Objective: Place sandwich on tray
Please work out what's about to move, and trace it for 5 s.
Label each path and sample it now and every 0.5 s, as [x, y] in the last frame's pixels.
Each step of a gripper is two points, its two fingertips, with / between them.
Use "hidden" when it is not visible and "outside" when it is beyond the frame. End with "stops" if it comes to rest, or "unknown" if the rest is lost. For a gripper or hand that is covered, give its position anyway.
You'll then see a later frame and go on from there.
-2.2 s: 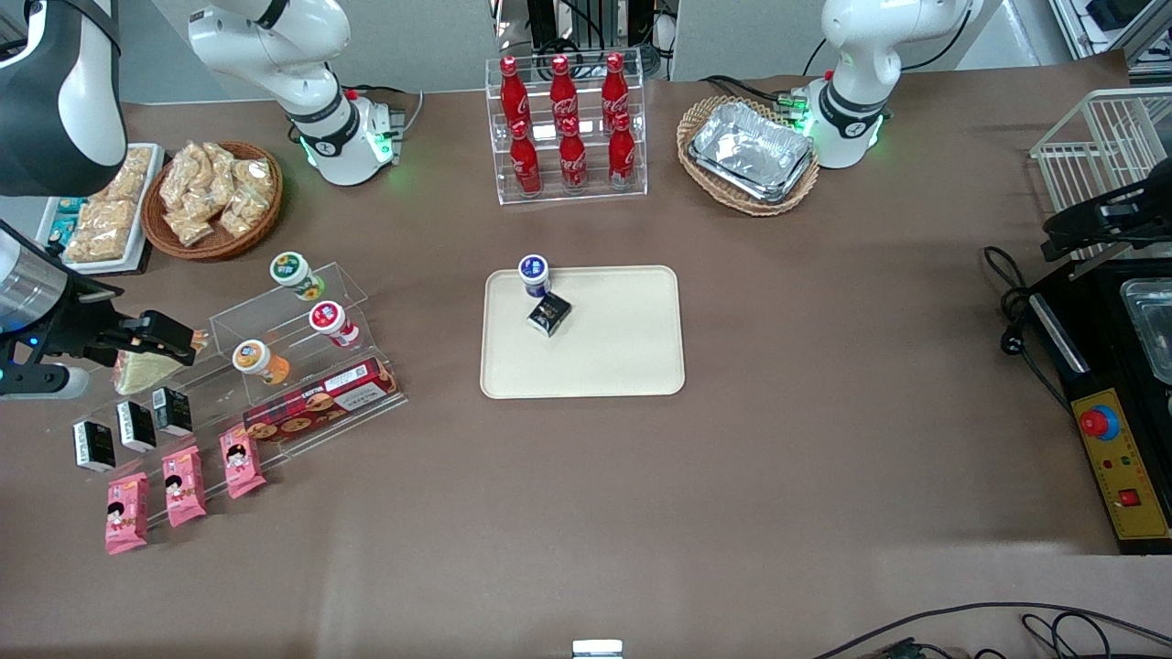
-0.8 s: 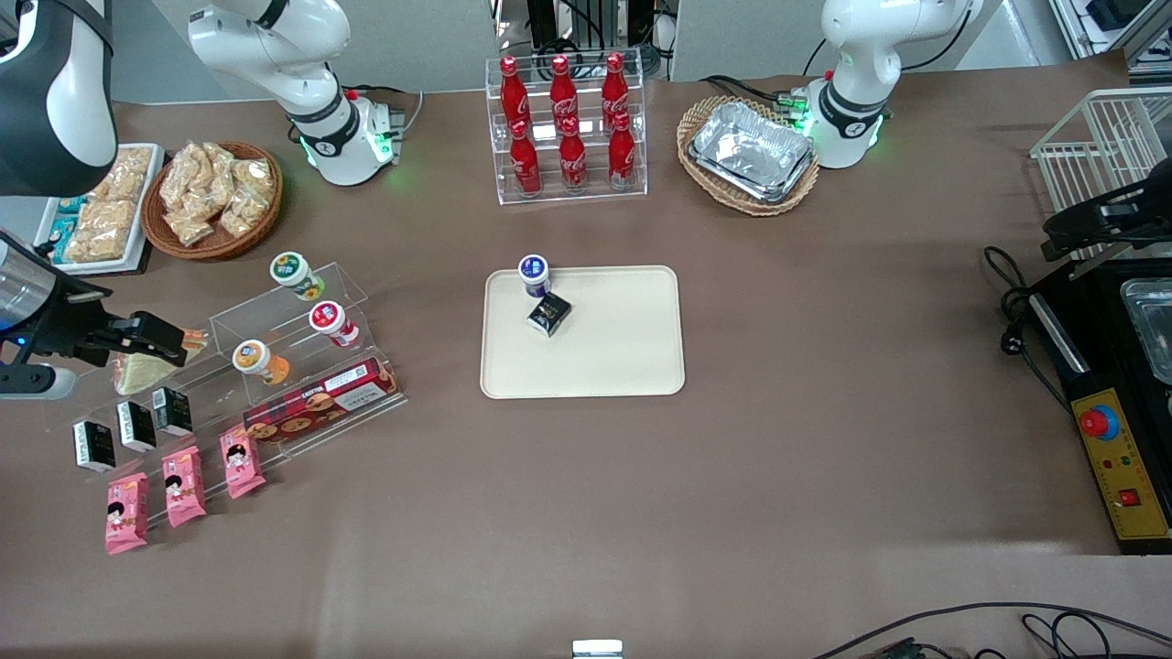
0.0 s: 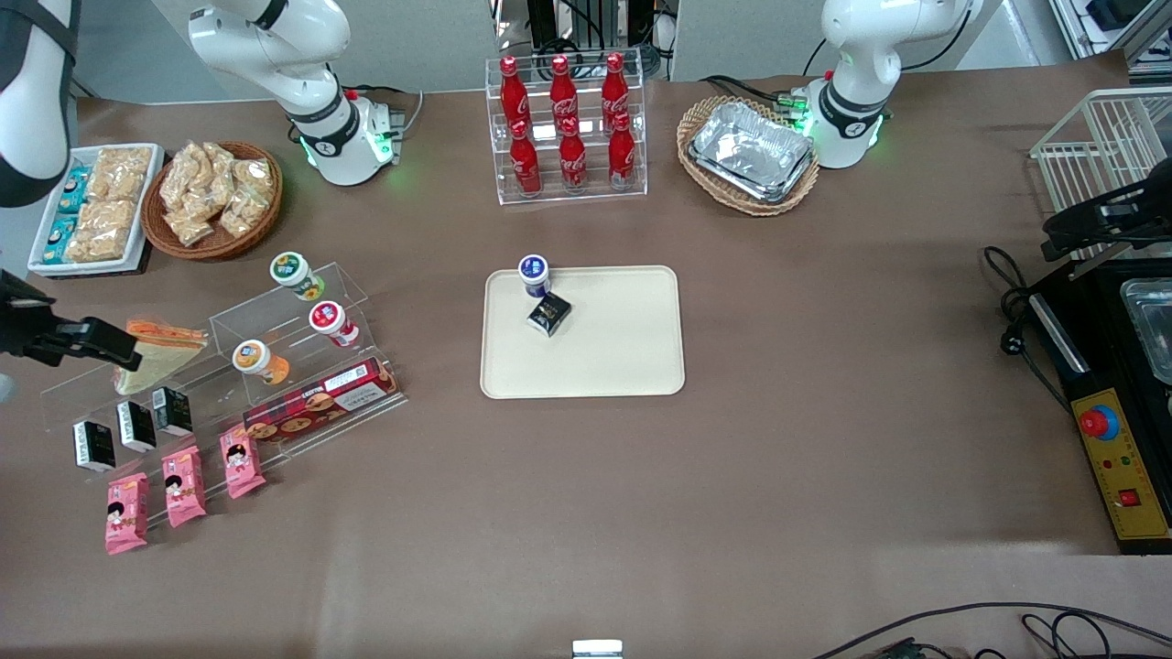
wrapped triangular sandwich: [158, 353] [158, 353] [158, 353] [158, 353] [158, 353] [158, 353] [158, 353] [158, 354] [157, 355] [139, 355] [109, 343]
gripper: [68, 360]/[139, 364] [57, 335]/[118, 357] [36, 316]/[83, 353] [45, 317]/[79, 357] [86, 333]/[116, 371] [109, 338]/[139, 375] [115, 344]/[145, 378] [130, 342]/[160, 376] [140, 353]/[157, 371] [127, 358]/[141, 371] [87, 345]/[97, 353]

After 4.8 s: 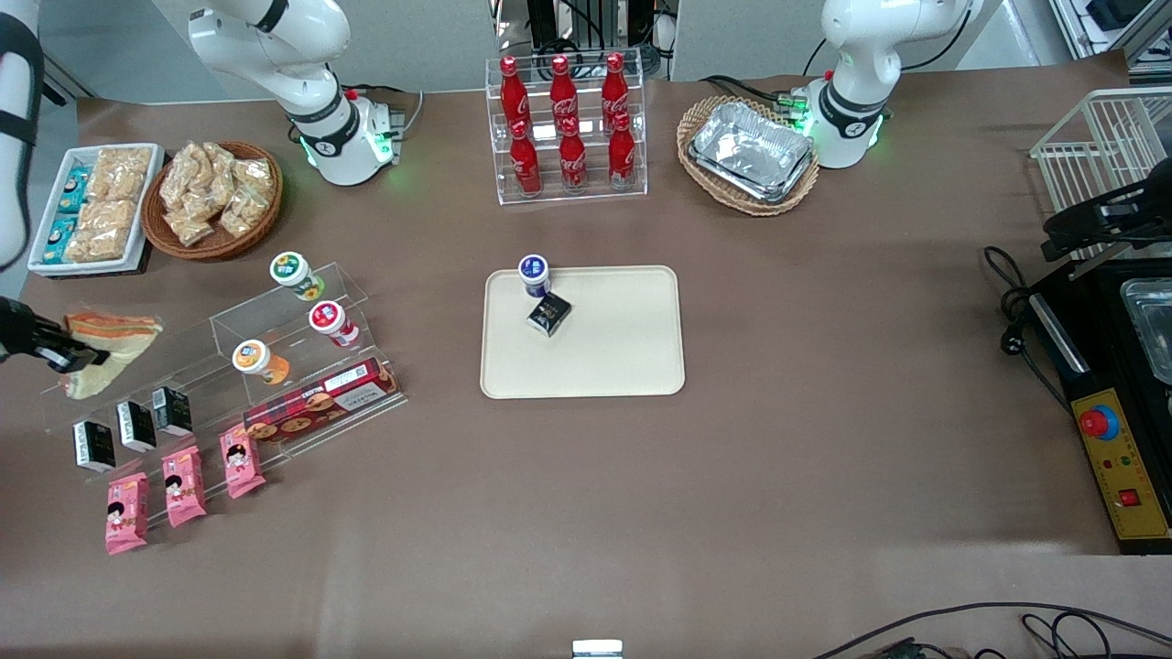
wrapped triangular sandwich: [108, 348] [112, 334] [222, 330] [347, 341] [484, 357] [555, 344] [573, 344] [579, 349] [583, 354] [577, 361] [575, 362]
gripper: [97, 353]/[106, 360] [100, 338]/[110, 346] [207, 338]/[215, 348] [333, 347]/[339, 359] [469, 368]/[473, 381] [553, 349]/[557, 360] [574, 340]/[577, 351] [589, 349]/[592, 359] [584, 355]/[586, 365] [573, 355]/[581, 390] [569, 353]/[578, 397]

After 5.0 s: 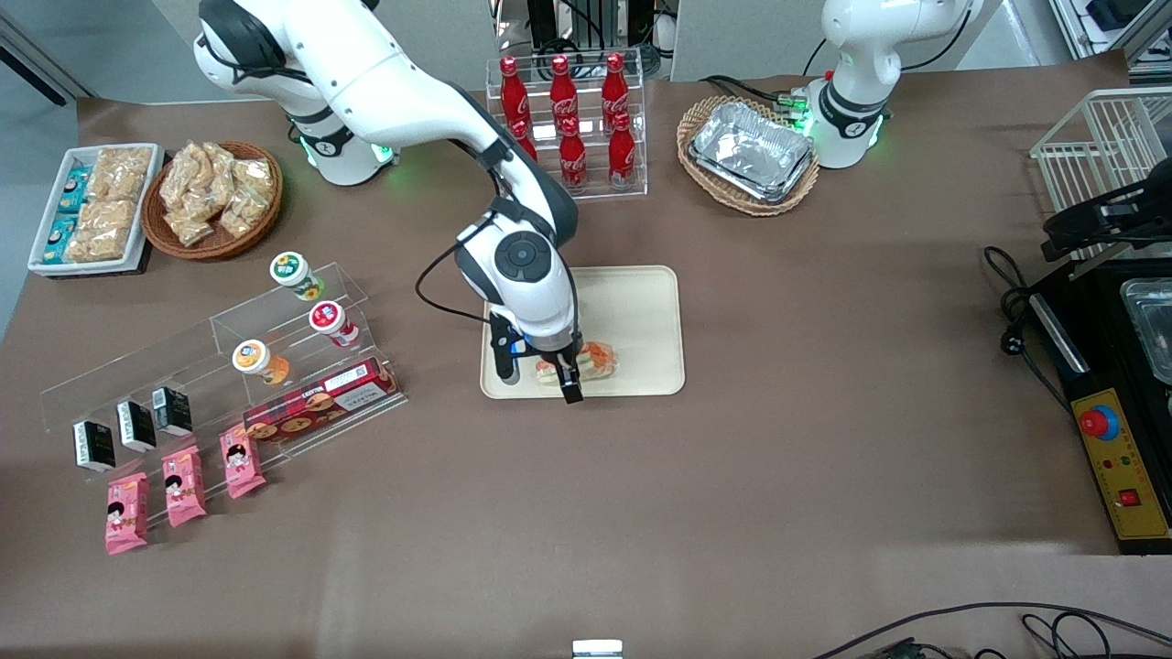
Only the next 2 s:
gripper: [570, 354]/[579, 398] [545, 326]/[559, 377] [468, 299]/[507, 341] [317, 321]/[372, 347] [183, 351]/[247, 357]

